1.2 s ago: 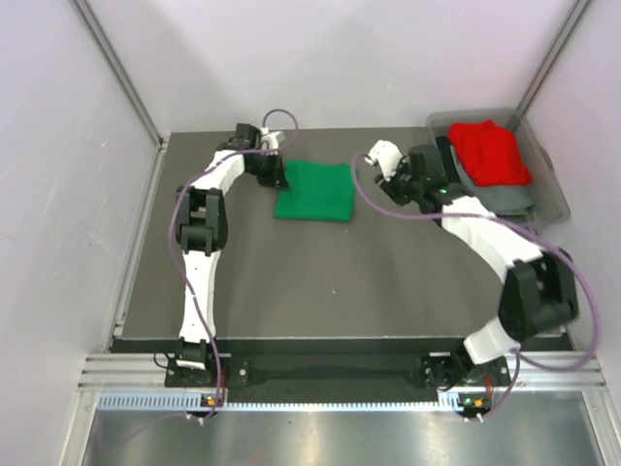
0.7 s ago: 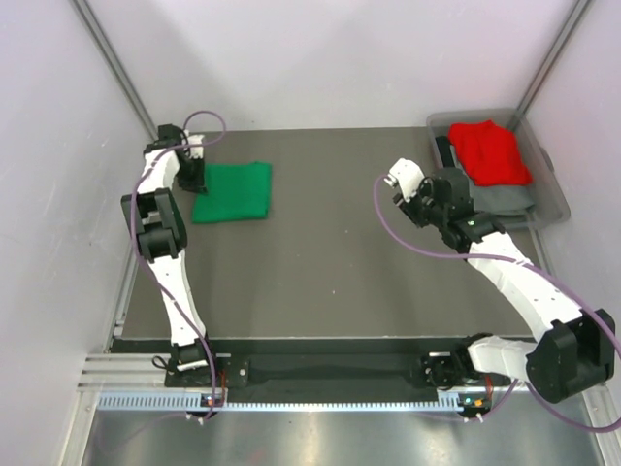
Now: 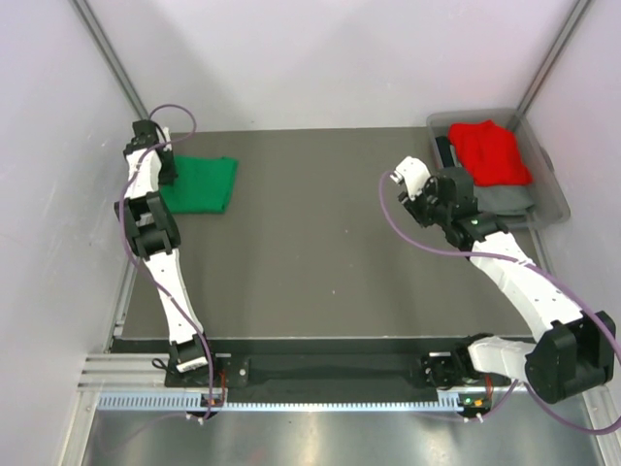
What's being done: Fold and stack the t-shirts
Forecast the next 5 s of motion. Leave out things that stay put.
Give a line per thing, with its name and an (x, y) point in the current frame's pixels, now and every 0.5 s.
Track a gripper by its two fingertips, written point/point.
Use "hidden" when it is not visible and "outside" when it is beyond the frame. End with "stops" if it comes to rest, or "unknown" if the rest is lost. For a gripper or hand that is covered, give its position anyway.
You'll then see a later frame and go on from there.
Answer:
folded green t-shirt: (197, 184) (195, 180) (190, 177) (186, 176) (187, 176) (188, 176) (188, 176) (188, 175) (188, 172) (187, 168) (187, 167)
robot's left gripper: (170, 185)/(170, 185) (165, 178)/(165, 178) (162, 177)/(162, 177) (156, 178)/(156, 178) (153, 178)/(162, 176) (145, 178)/(175, 175) (189, 204)/(189, 204) (193, 220)/(193, 220) (193, 203)/(193, 203) (193, 194)/(193, 194) (188, 218)/(218, 217)
robot's right gripper: (412, 207)/(420, 199) (415, 208)/(423, 201) (414, 209)/(422, 202) (415, 209)/(423, 202) (414, 210)/(422, 203) (420, 203)/(433, 193) (425, 217)/(438, 206) (423, 220)/(436, 210) (423, 224)/(436, 214) (424, 224)/(436, 214) (406, 233)/(435, 212)

